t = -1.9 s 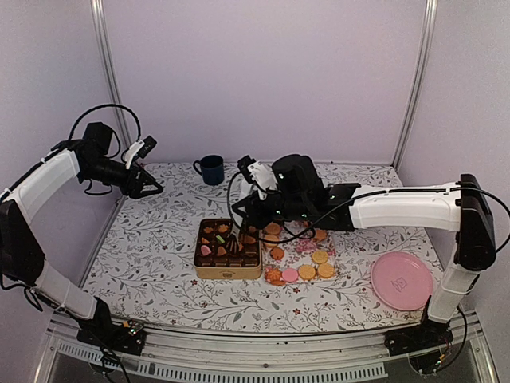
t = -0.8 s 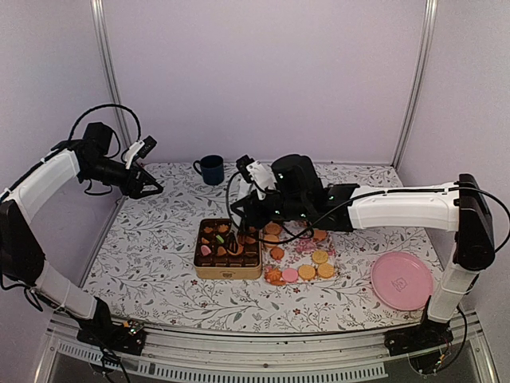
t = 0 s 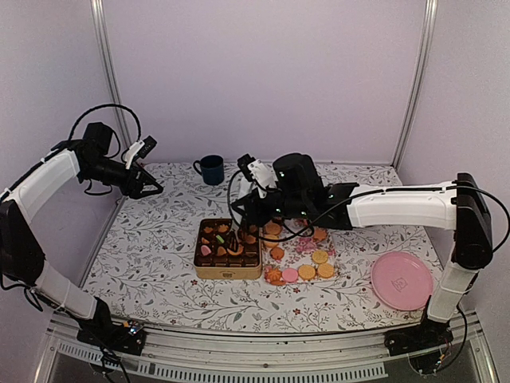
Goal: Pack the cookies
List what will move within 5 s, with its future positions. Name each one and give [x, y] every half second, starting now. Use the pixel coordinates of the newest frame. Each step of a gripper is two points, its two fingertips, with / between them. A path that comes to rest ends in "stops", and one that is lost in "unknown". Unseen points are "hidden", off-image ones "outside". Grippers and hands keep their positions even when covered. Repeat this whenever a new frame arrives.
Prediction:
white-handled tongs: [240, 212] [239, 214] [240, 211] [243, 211] [238, 216] [239, 214] [241, 211] [240, 215] [249, 212] [261, 207] [300, 214]
robot's left gripper: [155, 182]/[162, 190] [155, 182]/[162, 190] [155, 182]/[162, 190] [155, 182]/[162, 190] [155, 182]/[162, 190] [155, 182]/[162, 190] [155, 182]/[162, 190] [155, 182]/[162, 190] [155, 182]/[162, 190] [155, 182]/[162, 190] [156, 195]/[163, 203]
robot's right gripper: [233, 206]/[243, 199] [231, 210]/[239, 204] [233, 209]/[238, 204] [235, 206]/[243, 199] [232, 211]/[240, 203] [233, 209]/[239, 202] [233, 207]/[239, 201] [232, 212]/[241, 202] [234, 211]/[239, 205] [243, 205]/[249, 199] [308, 219]/[319, 213]

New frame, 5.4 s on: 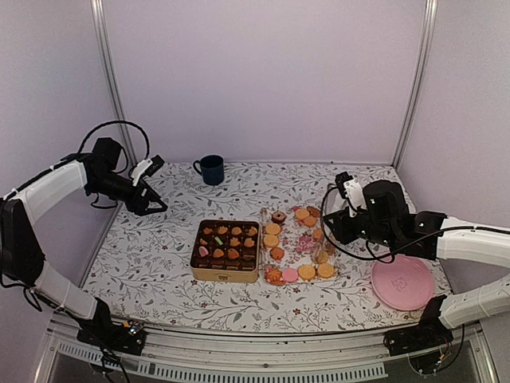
white-handled tongs: [333, 223] [331, 222] [332, 222] [324, 201] [265, 198] [256, 208] [252, 213] [254, 210] [256, 208] [259, 209] [260, 211]
round golden biscuit: [320, 256] [319, 256] [317, 254] [303, 233] [249, 229] [248, 240] [249, 247] stops
robot's right gripper: [325, 218]/[337, 213] [324, 215]/[336, 210] [327, 222]/[335, 219] [324, 202]/[330, 200] [249, 197]/[255, 193] [240, 210]/[245, 205] [240, 210]/[248, 203] [244, 203]/[250, 197] [244, 205]/[250, 200] [249, 206]/[255, 202] [248, 208]/[254, 204]

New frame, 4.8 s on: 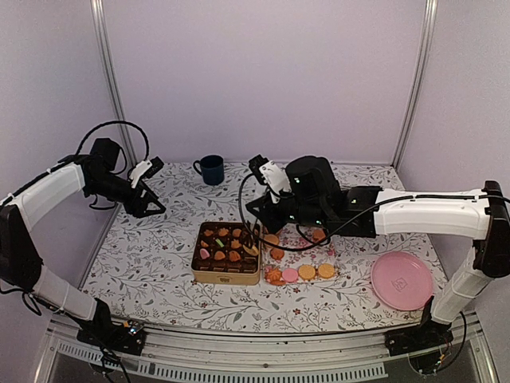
white-handled tongs: [261, 210] [258, 214] [254, 219] [256, 217] [258, 215] [256, 218] [254, 219] [256, 218] [258, 217] [260, 217] [255, 216]
robot's left gripper: [157, 200]/[164, 210] [157, 200]/[164, 210] [157, 200]/[164, 210] [157, 199]/[165, 210] [157, 199]/[165, 210] [157, 199]/[165, 210] [157, 199]/[165, 210] [159, 200]/[166, 211] [170, 213]/[176, 224] [175, 221]/[181, 232] [183, 224]/[187, 236]
robot's right gripper: [248, 208]/[254, 204] [244, 210]/[250, 206] [244, 218]/[254, 211] [248, 213]/[254, 209] [249, 211]/[255, 207] [249, 212]/[255, 208] [245, 216]/[251, 212] [240, 219]/[249, 211] [238, 202]/[248, 196] [241, 204]/[249, 199] [236, 200]/[243, 196]

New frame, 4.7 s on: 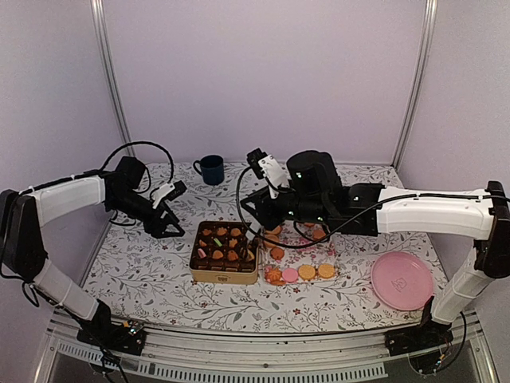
white-handled tongs: [261, 217] [253, 215] [246, 213] [248, 213] [250, 214] [252, 213] [252, 213] [253, 212] stops
robot's left gripper: [178, 223]/[184, 234] [184, 223]/[188, 235] [185, 221]/[189, 233] [214, 220]/[212, 233] [234, 226]/[230, 235] [239, 231]/[237, 235] [241, 236]/[240, 239] [238, 228]/[237, 233] [243, 228]/[241, 236] [246, 237]/[246, 239] [249, 238]/[249, 238]
robot's right gripper: [242, 204]/[249, 199] [229, 196]/[236, 191] [223, 191]/[233, 184] [222, 191]/[232, 185] [227, 191]/[236, 186] [227, 186]/[234, 183] [228, 184]/[235, 181] [231, 182]/[238, 179] [231, 180]/[238, 178] [229, 181]/[237, 178] [234, 172]/[247, 165]

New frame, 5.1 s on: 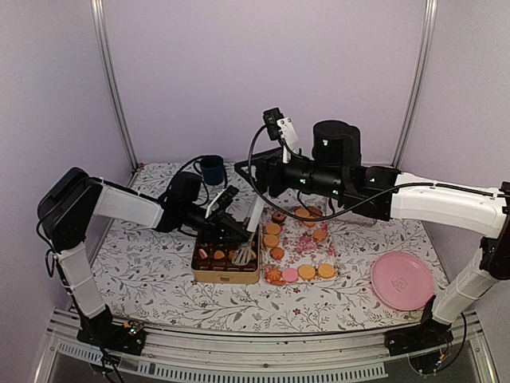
white-handled tongs: [257, 211] [247, 211] [240, 211] [240, 206] [244, 192] [245, 206] [243, 208] [242, 211] [243, 212] [245, 213] [251, 212]
robot's left gripper: [248, 239]/[248, 239] [243, 231]/[243, 231] [233, 229]/[233, 229] [239, 213]/[239, 213] [237, 211]/[237, 211] [235, 226]/[235, 226] [234, 228]/[234, 228] [232, 231]/[232, 231] [233, 233]/[233, 233] [233, 235]/[233, 235] [236, 229]/[234, 231]
robot's right gripper: [236, 167]/[252, 159] [282, 175]/[295, 168] [258, 217]/[269, 205] [246, 210]/[251, 196] [254, 206]/[259, 192] [252, 202]/[256, 188] [246, 207]/[243, 196] [246, 205]/[243, 193] [248, 208]/[245, 197] [239, 209]/[238, 199] [244, 209]/[247, 202]

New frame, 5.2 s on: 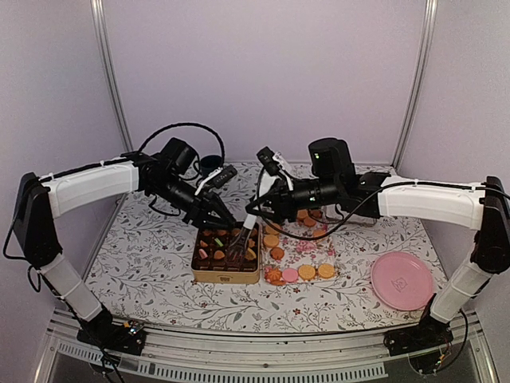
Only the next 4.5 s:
white-handled tongs: [254, 211] [253, 212] [253, 215] [254, 217] [257, 218] [264, 219] [277, 219] [300, 209] [317, 208] [311, 213]
round golden biscuit: [249, 254] [249, 254] [249, 254] [250, 253] [252, 252] [253, 254] [255, 253] [273, 246] [289, 257] [290, 271]
robot's left gripper: [234, 222]/[233, 227] [207, 203]/[209, 209] [181, 206]/[186, 213] [177, 221]/[182, 229] [186, 233]/[190, 241] [198, 249]/[201, 258] [200, 249]/[204, 258] [197, 246]/[203, 259] [191, 230]/[198, 246] [190, 229]/[196, 244]
robot's right gripper: [247, 210]/[251, 202] [248, 203]/[255, 195] [243, 215]/[251, 204] [243, 219]/[250, 210] [244, 219]/[249, 213] [251, 220]/[256, 215] [265, 223]/[270, 218] [288, 200]/[294, 197] [310, 209]/[319, 204] [301, 212]/[312, 206]

